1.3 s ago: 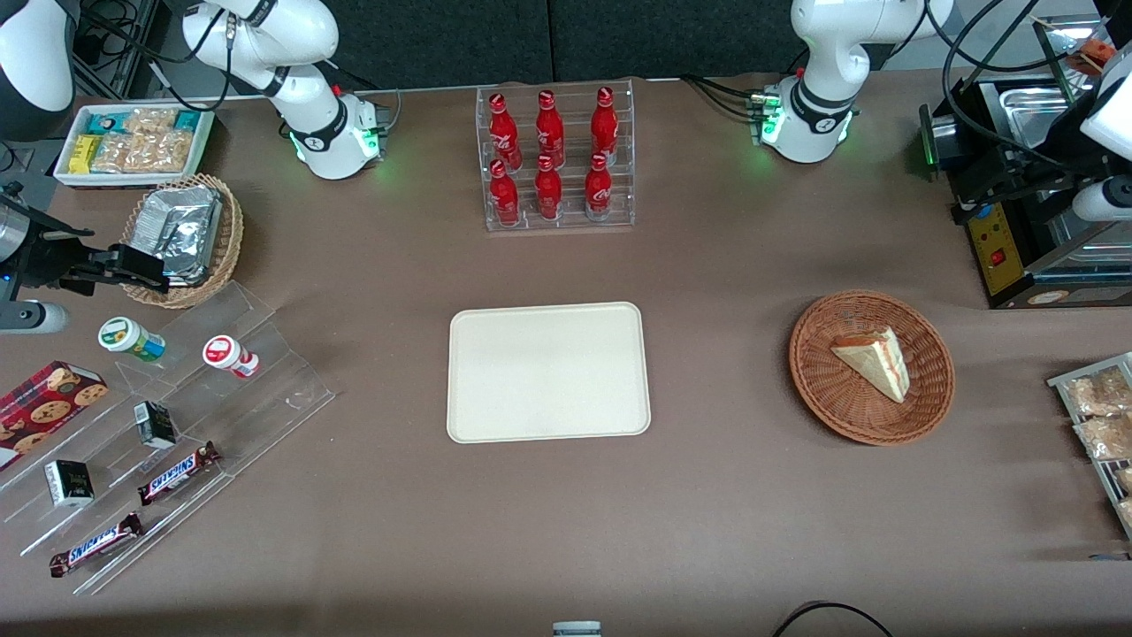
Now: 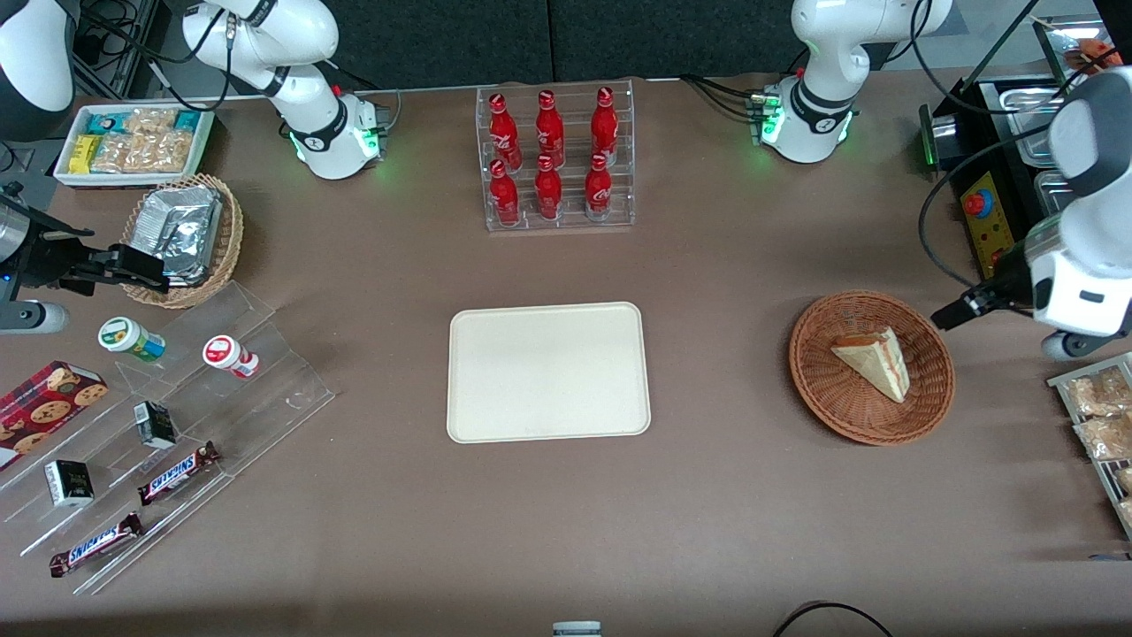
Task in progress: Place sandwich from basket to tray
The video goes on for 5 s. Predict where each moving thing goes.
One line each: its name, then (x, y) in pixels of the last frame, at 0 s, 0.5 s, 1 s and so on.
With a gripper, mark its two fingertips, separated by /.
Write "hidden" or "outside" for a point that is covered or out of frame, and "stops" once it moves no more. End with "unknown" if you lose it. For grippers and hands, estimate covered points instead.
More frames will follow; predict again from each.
triangular sandwich: (875, 361) (875, 361) (875, 361) (874, 362) (872, 364) (871, 364) (842, 350) (745, 355) (665, 360) (608, 362) (585, 362)
gripper: (939, 321)/(990, 292) (900, 349)/(937, 317) (882, 347)/(915, 317) (875, 358)/(906, 328) (871, 357)/(890, 339) (869, 350)/(875, 345) (859, 328)/(867, 323) (741, 321)/(751, 318) (632, 330)/(640, 329) (592, 334)/(599, 334) (582, 339)/(591, 339)

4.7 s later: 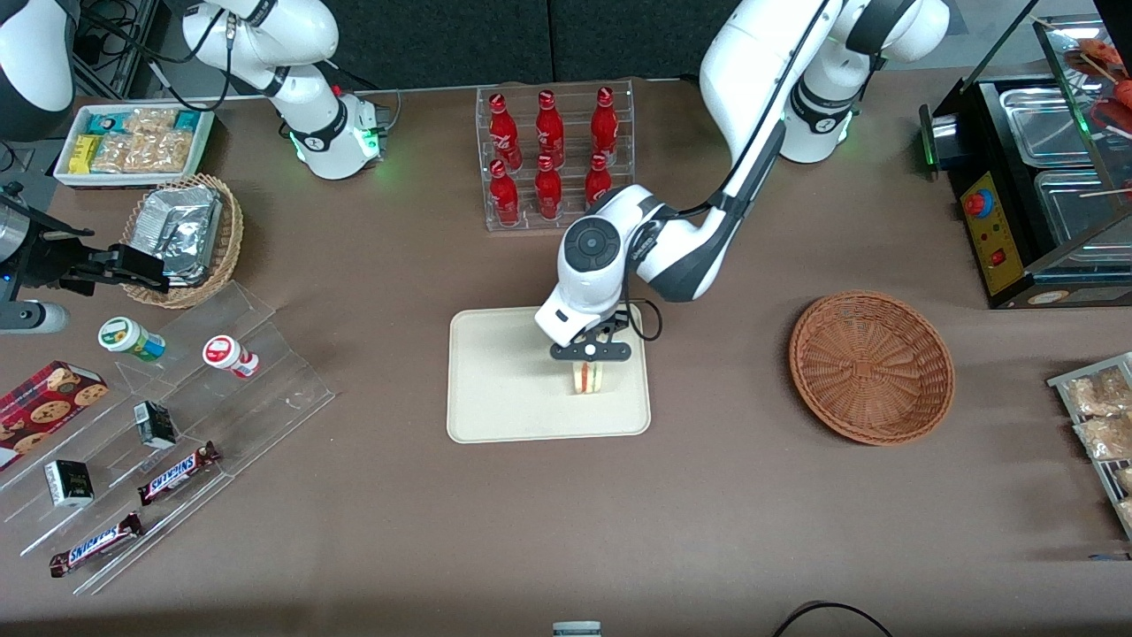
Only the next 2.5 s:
gripper: (585, 336)/(592, 336) (577, 340)/(598, 340) (572, 342)/(625, 337) (664, 312)/(725, 295) (796, 289)/(862, 267) (943, 256)/(1017, 243)

